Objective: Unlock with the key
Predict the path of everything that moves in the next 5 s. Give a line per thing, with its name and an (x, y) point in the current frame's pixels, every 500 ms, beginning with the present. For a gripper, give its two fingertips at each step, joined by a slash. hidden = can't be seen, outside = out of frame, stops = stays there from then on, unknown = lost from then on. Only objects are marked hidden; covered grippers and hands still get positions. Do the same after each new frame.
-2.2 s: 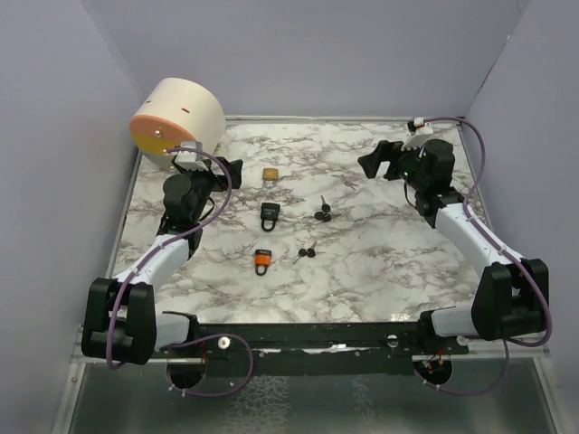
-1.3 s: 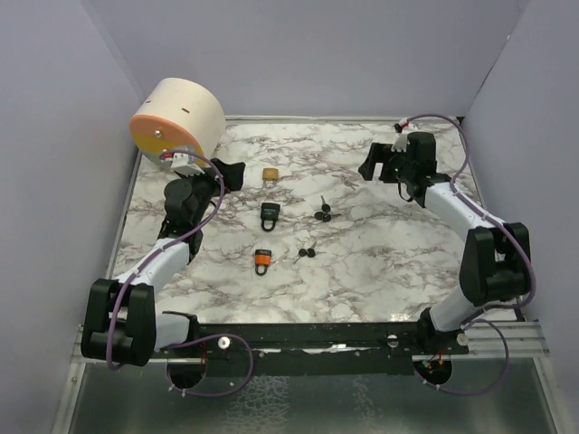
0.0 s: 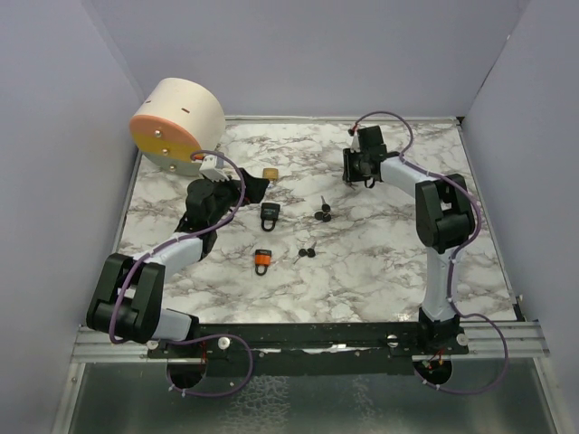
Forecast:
small silver keys: (348, 183) (348, 183) (351, 169) (345, 172) (339, 183) (334, 185) (330, 188) (327, 189) (324, 191) stops
robot's left gripper: (245, 181)/(268, 180) (246, 182)/(268, 181) (261, 169)/(283, 170) (285, 179)/(307, 188) (297, 190)/(315, 202) (310, 190)/(324, 203) (318, 189)/(327, 199) (324, 193)/(329, 200) (326, 193)/(328, 198) (327, 196)/(327, 196) (322, 201)/(322, 201)
robot's right gripper: (344, 178)/(351, 177) (346, 177)/(347, 177) (349, 161)/(350, 161) (349, 163)/(350, 163) (342, 173)/(343, 172) (335, 175)/(336, 175) (331, 178)/(332, 177) (328, 180)/(329, 180) (325, 182)/(326, 182) (324, 183)/(325, 182) (328, 183)/(331, 181)

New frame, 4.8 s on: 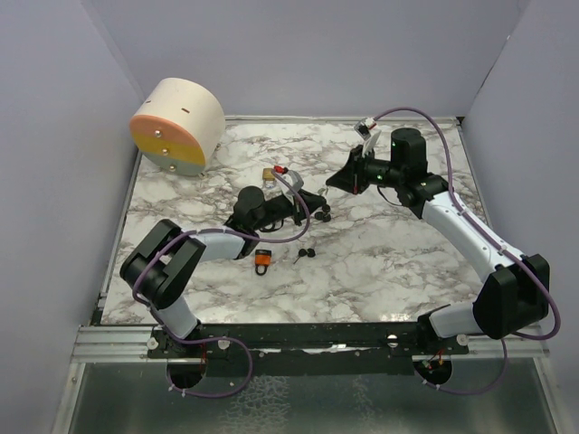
robot's left gripper: (325, 199)/(325, 199) (317, 193)/(317, 193) (313, 199)/(313, 199) (313, 204)/(313, 204) (317, 203)/(317, 203) (319, 205)/(319, 205) (319, 205)/(319, 205) (319, 205)/(319, 205) (319, 204)/(319, 204) (301, 188)/(309, 200) (262, 171)/(288, 177)
robot's right gripper: (327, 180)/(328, 180) (327, 185)/(342, 177) (327, 185)/(336, 179) (318, 188)/(326, 181) (315, 190)/(321, 184) (316, 188)/(319, 184) (316, 189)/(319, 185) (316, 189)/(318, 186) (316, 189)/(317, 188) (320, 185)/(321, 184) (329, 186)/(330, 186)

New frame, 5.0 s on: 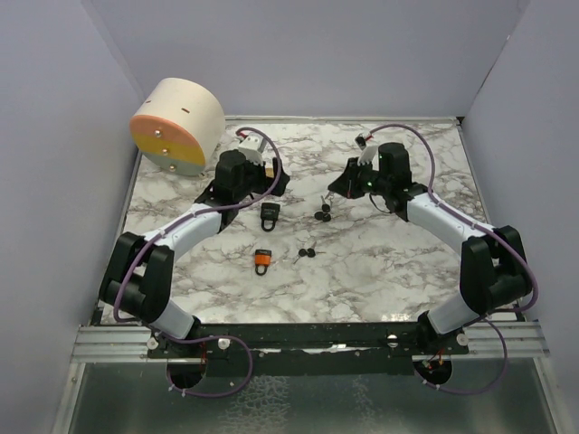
brass padlock: (271, 177) hidden hidden hidden hidden hidden hidden (301, 190) (309, 191) (313, 192) (314, 192)
robot's left gripper: (262, 171)/(289, 178) (251, 173)/(278, 172) (255, 168)/(281, 170) (253, 175)/(279, 178) (259, 174)/(277, 177) (264, 175)/(277, 177) (274, 162)/(287, 167) (296, 190)/(307, 199) (307, 181)/(316, 194) (311, 187)/(318, 201) (311, 187)/(319, 201)

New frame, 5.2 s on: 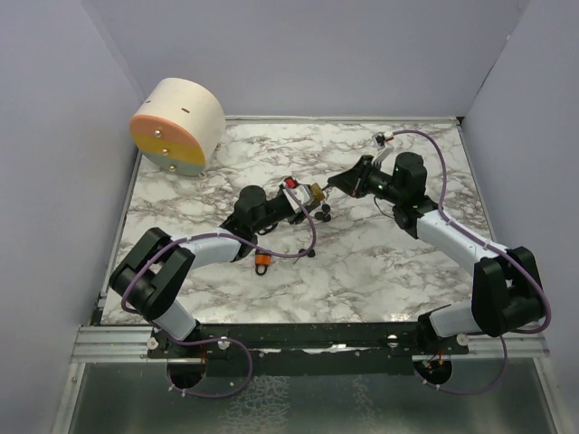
brass padlock: (315, 193) (316, 193) (318, 192) (322, 188) (322, 185) (318, 183) (324, 179) hidden hidden (321, 148) hidden
robot's left gripper: (312, 188)/(320, 202) (314, 189)/(322, 203) (317, 188)/(324, 202) (320, 182)/(327, 196) (319, 179)/(327, 193) (315, 183)/(325, 195) (318, 179)/(329, 190) (307, 170)/(320, 178) (306, 147)/(321, 148) (312, 156)/(327, 156) (315, 160)/(329, 159)
robot's right gripper: (330, 179)/(331, 178) (329, 180)/(330, 180) (329, 180)/(330, 180) (328, 178)/(329, 178) (327, 175)/(328, 175) (322, 177)/(323, 178) (324, 172)/(327, 174) (348, 147)/(358, 154) (346, 176)/(361, 182) (326, 181)/(340, 186) (323, 175)/(335, 181)

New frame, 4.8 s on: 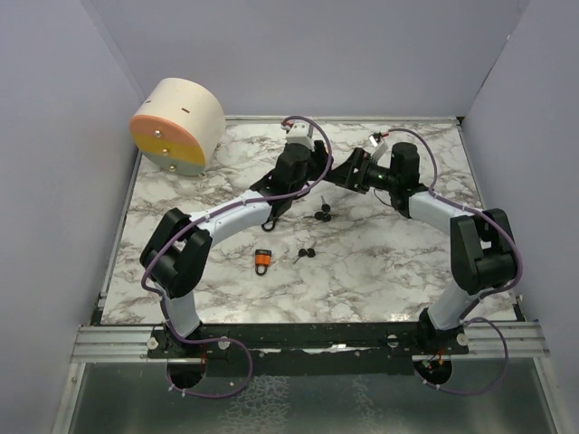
brass padlock: hidden hidden (324, 150) hidden hidden hidden hidden hidden hidden (270, 162) (270, 162)
robot's left gripper: (316, 158)/(330, 158) (314, 156)/(328, 156) (307, 155)/(322, 154) (269, 139)/(284, 138) (253, 147)/(266, 149) (260, 154)/(273, 156) (267, 158)/(279, 160) (263, 160)/(280, 161) (256, 154)/(278, 156) (251, 140)/(276, 139) (247, 162)/(272, 161)
robot's right gripper: (324, 176)/(336, 182) (322, 174)/(334, 181) (323, 171)/(337, 178) (334, 165)/(354, 168) (336, 168)/(358, 170) (336, 169)/(358, 171) (336, 169)/(357, 171) (336, 171)/(357, 173) (335, 195)/(352, 198) (326, 217)/(339, 220) (322, 211)/(331, 215)

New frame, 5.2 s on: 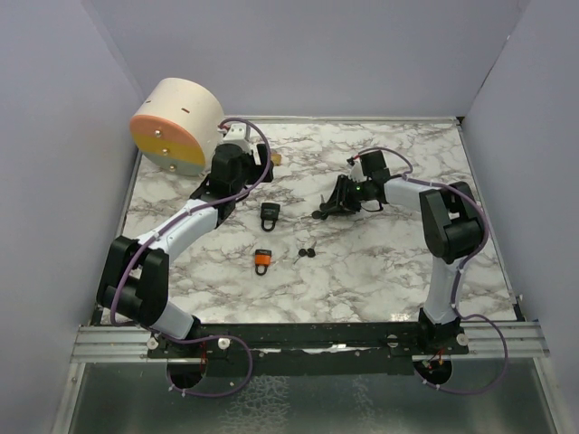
black-headed key bunch: (321, 211) (319, 211) (324, 200) (327, 187) (327, 182) (327, 178) (325, 177) (323, 178) (323, 179) stops
robot's left gripper: (247, 163)/(271, 163) (247, 166)/(271, 166) (259, 166)/(282, 167) (279, 172)/(299, 178) (287, 177)/(304, 185) (295, 181)/(310, 189) (305, 190)/(316, 197) (315, 184)/(323, 192) (324, 186)/(325, 188) (323, 190)/(323, 190) (321, 192)/(321, 192)
robot's right gripper: (322, 210)/(329, 213) (325, 211)/(326, 212) (327, 186)/(328, 187) (329, 180)/(331, 180) (330, 171)/(332, 171) (330, 169)/(331, 168) (328, 167)/(329, 166) (327, 168)/(328, 168) (326, 171)/(327, 171) (327, 170)/(328, 170) (326, 176)/(336, 173)

